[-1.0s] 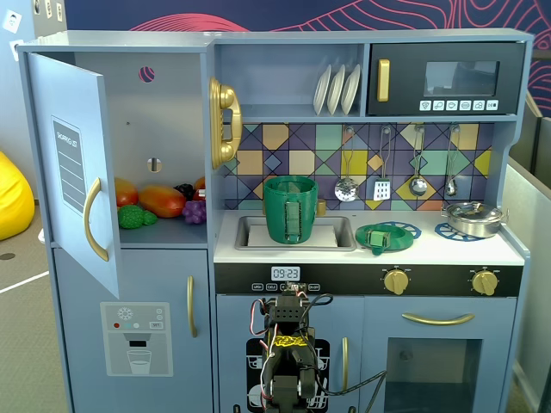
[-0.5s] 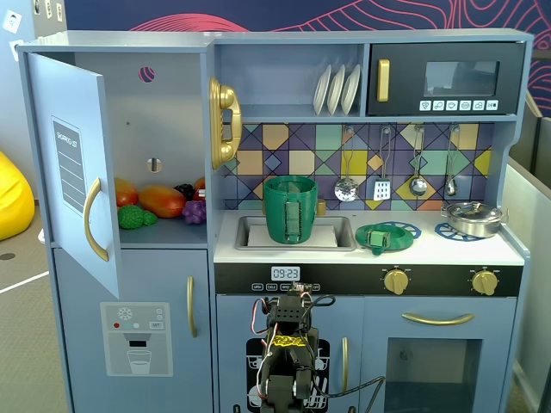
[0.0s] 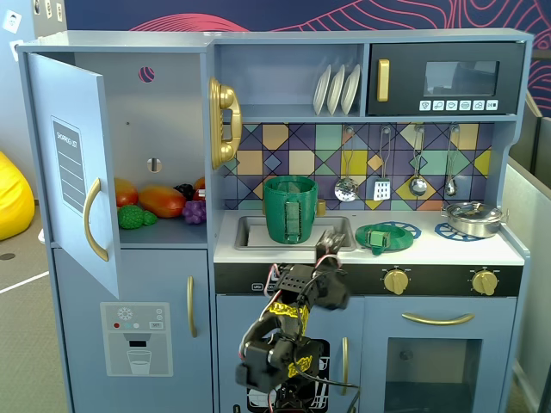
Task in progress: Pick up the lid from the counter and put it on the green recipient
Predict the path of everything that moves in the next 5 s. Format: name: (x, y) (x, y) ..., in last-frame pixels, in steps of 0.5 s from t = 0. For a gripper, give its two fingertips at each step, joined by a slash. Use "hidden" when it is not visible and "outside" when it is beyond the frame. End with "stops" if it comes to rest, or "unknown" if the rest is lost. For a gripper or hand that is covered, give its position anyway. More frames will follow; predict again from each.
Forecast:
green round lid: (384, 237) (384, 237) (384, 237) (384, 237) (384, 237) (385, 238) (380, 233) (349, 205) (318, 178) (294, 168) (293, 169)
black robot gripper: (331, 275)/(337, 277) (358, 250)/(365, 252) (360, 249)/(377, 254) (363, 241)/(387, 248) (369, 238)/(392, 244) (373, 238)/(388, 240) (369, 233)/(381, 235) (341, 206)/(353, 208) (313, 179)/(325, 180) (292, 169)/(304, 170) (291, 169)/(303, 170)

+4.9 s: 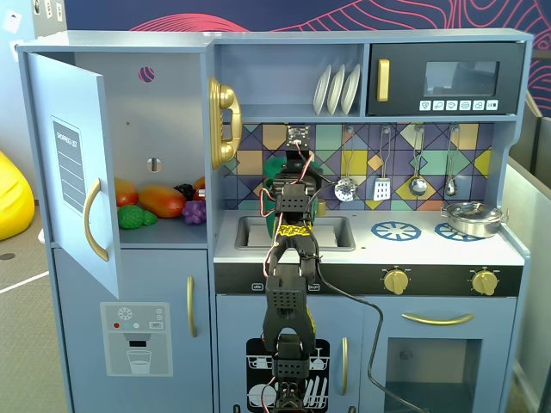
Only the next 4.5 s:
green round lid: (293, 167) (294, 176) (291, 182) stops
black robot gripper: (291, 168)/(303, 169) (291, 176)/(304, 176) (288, 182)/(302, 182) (285, 175)/(305, 174) (281, 169)/(308, 166) (287, 233)/(301, 232) (292, 284)/(298, 284) (294, 302)/(299, 302) stops

